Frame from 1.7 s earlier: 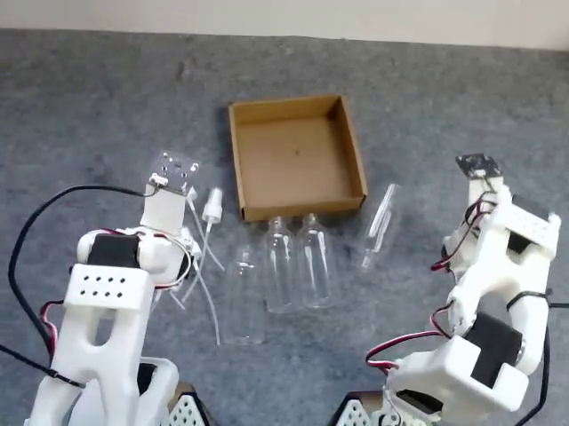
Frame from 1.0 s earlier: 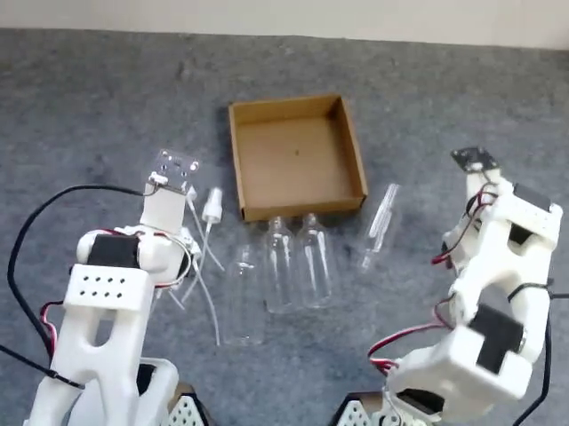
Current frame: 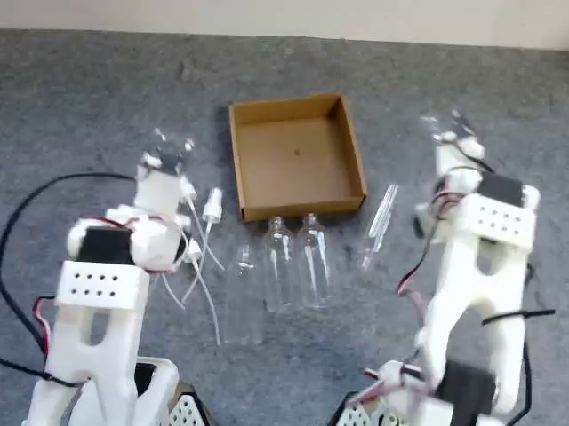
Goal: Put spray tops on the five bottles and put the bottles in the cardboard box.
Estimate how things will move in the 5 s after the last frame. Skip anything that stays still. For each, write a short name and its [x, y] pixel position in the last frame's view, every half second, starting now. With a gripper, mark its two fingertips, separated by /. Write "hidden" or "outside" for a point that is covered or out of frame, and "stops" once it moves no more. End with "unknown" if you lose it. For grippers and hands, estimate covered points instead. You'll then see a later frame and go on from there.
white spray top: hidden hidden [140, 164] [157, 96] [141, 37] [139, 29] stops
white spray top: [158, 236] [158, 236] [158, 236] [158, 236] [158, 236] [158, 236] [156, 239] [147, 230] [133, 202] [119, 174] [126, 164]
clear plastic bottle: hidden hidden [246, 258] [244, 256] [340, 248] hidden hidden hidden hidden [233, 280] [233, 280]
left gripper: [149, 211]/[163, 212] [126, 187]/[152, 187] [112, 173]/[139, 169] [106, 173]/[127, 163] [105, 165]/[128, 161] [118, 180]/[147, 181] [132, 207]/[161, 209] [133, 212]/[161, 212] [115, 188]/[147, 182] [96, 163]/[133, 153] [101, 155]/[140, 142]
right gripper: [418, 225]/[451, 225] [306, 253]/[337, 238] [230, 272]/[260, 246] [230, 275]/[259, 246] [329, 265]/[360, 246] [402, 270]/[434, 262] [412, 278]/[444, 274] [384, 281]/[415, 274] [314, 286]/[344, 270] [245, 292]/[272, 267] [217, 294]/[244, 265]

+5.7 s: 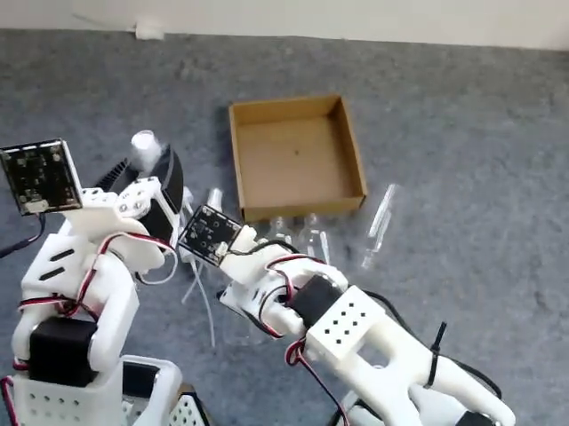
white spray top: [156, 167] [161, 165] [162, 171] [137, 162] [165, 179] [182, 187] [194, 191] [208, 195] [227, 195] [254, 170] [255, 141]
clear plastic bottle: [233, 280] [233, 280] [233, 280] [233, 280] [233, 257] [234, 244] [238, 245] [246, 241] [248, 240] [260, 216] [256, 188]
left gripper: [130, 158]/[169, 145] [136, 154]/[176, 141] [138, 162]/[178, 149] [108, 155]/[148, 139] [142, 171]/[180, 161] [161, 178]/[198, 171] [175, 182]/[211, 177] [187, 188]/[224, 187] [207, 197]/[248, 201] [197, 201]/[243, 211] [186, 199]/[239, 214]
right gripper: [217, 294]/[244, 265] [217, 294]/[244, 265] [217, 294]/[244, 265] [217, 294]/[244, 265] [215, 271]/[246, 242] [209, 257]/[247, 226] [209, 257]/[249, 226] [218, 252]/[258, 223] [227, 251]/[266, 220] [240, 217]/[281, 194] [235, 185]/[276, 167]

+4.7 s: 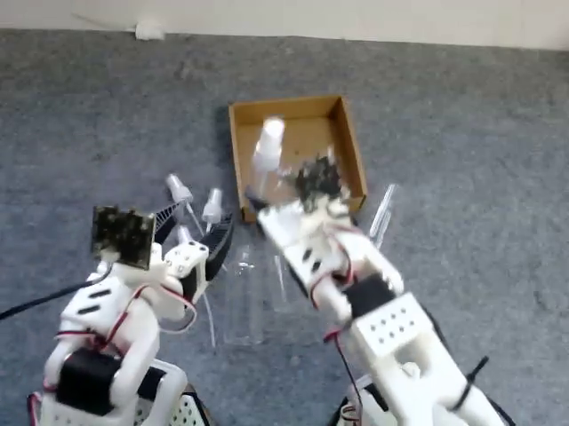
white spray top: [268, 155] [246, 131] [236, 107] [264, 83] [258, 65] [258, 67] [247, 66] [237, 65] [227, 68] [217, 77] [208, 104]
clear plastic bottle: [269, 201] [248, 179] [238, 155] [262, 121] [257, 95] [254, 96] [246, 99] [239, 101] [231, 109] [222, 126] [214, 155]
left gripper: [185, 201]/[231, 214] [187, 198]/[245, 214] [188, 195]/[252, 212] [180, 192]/[226, 198] [165, 180]/[179, 178] [167, 181]/[183, 179] [173, 187]/[203, 184] [179, 192]/[223, 189] [185, 195]/[242, 198] [190, 194]/[258, 212] [193, 187]/[265, 221]
right gripper: [247, 194]/[289, 177] [226, 178]/[267, 161] [217, 157]/[256, 142] [244, 117]/[280, 107] [239, 90]/[274, 84] [235, 94]/[270, 88] [228, 99]/[264, 91] [220, 104]/[257, 94] [211, 114]/[250, 101] [199, 129]/[240, 114] [192, 161]/[232, 144]

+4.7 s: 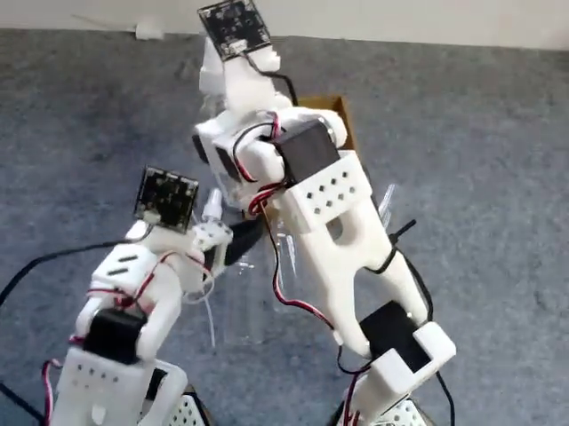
white spray top: [213, 80] [204, 121] [244, 153] [249, 126] [254, 99] [258, 78] hidden hidden hidden hidden hidden
clear plastic bottle: [219, 132] [211, 170] [238, 193] [245, 162] [251, 132] [256, 107] hidden hidden hidden hidden hidden
left gripper: [192, 193]/[264, 217] [193, 182]/[265, 223] [216, 178]/[280, 233] [195, 177]/[241, 212] [173, 176]/[203, 191] [156, 176]/[172, 174] stops
right gripper: [195, 136]/[236, 120] [189, 178]/[229, 161] [218, 193]/[257, 177] [225, 159]/[262, 147] [232, 125]/[268, 116] [238, 98]/[276, 92] [238, 97]/[292, 88] [233, 92]/[299, 77] [232, 94]/[300, 74] [286, 140]/[342, 127] [339, 186]/[384, 179]

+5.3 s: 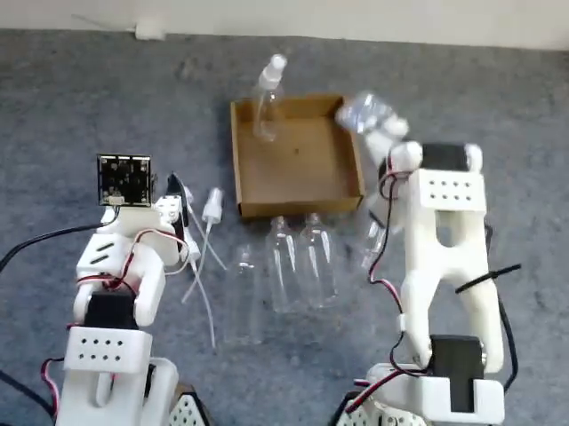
white spray top: [194, 264] [194, 264] [194, 264] [194, 264] [194, 264] [194, 264] [188, 264] [175, 264] [163, 262] stops
clear plastic bottle: [380, 225] [384, 237] [389, 249] [394, 261] [420, 280] [430, 270] [432, 270] [434, 270] hidden hidden hidden
left gripper: [156, 176]/[172, 174] [156, 176]/[172, 174] [156, 176]/[172, 174] [156, 176]/[172, 174] [153, 187]/[172, 186] [154, 212]/[179, 213] [164, 231]/[189, 234] [163, 242]/[185, 244] stops
right gripper: [372, 213]/[409, 211] [381, 235]/[412, 222] [391, 256]/[415, 234] [400, 278]/[418, 245] [414, 289]/[443, 273] [410, 271]/[445, 271] [407, 272]/[443, 272] [409, 274]/[445, 275] [414, 276]/[449, 278] [416, 265]/[451, 267] [405, 258]/[439, 258]

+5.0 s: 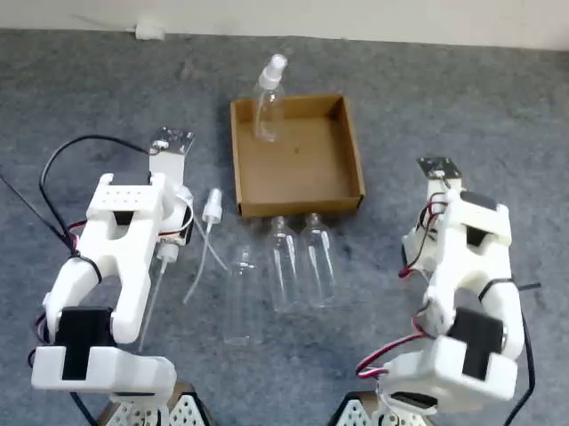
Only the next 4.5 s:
white spray top: [164, 265] [164, 264] [131, 236] [98, 208] [65, 179] [98, 178] [132, 177] [160, 181] [171, 210] [155, 209]
clear plastic bottle: hidden hidden hidden hidden [233, 252] [231, 259] [229, 267] [229, 270] [237, 258] [240, 253]
left gripper: [162, 240]/[182, 242] [163, 238]/[183, 241] [120, 214]/[147, 210] [77, 191]/[110, 179] [34, 167]/[74, 148] [70, 164]/[108, 149] [106, 162]/[142, 150] [141, 164]/[174, 156] [172, 184]/[193, 182] [168, 186]/[189, 185]
right gripper: [405, 258]/[439, 258] [405, 263]/[437, 264] [340, 266]/[373, 256] [276, 269]/[309, 249] [212, 272]/[244, 241] [209, 280]/[241, 242] [206, 288]/[237, 243] [204, 291]/[235, 242] [208, 275]/[242, 230] [211, 269]/[246, 228]

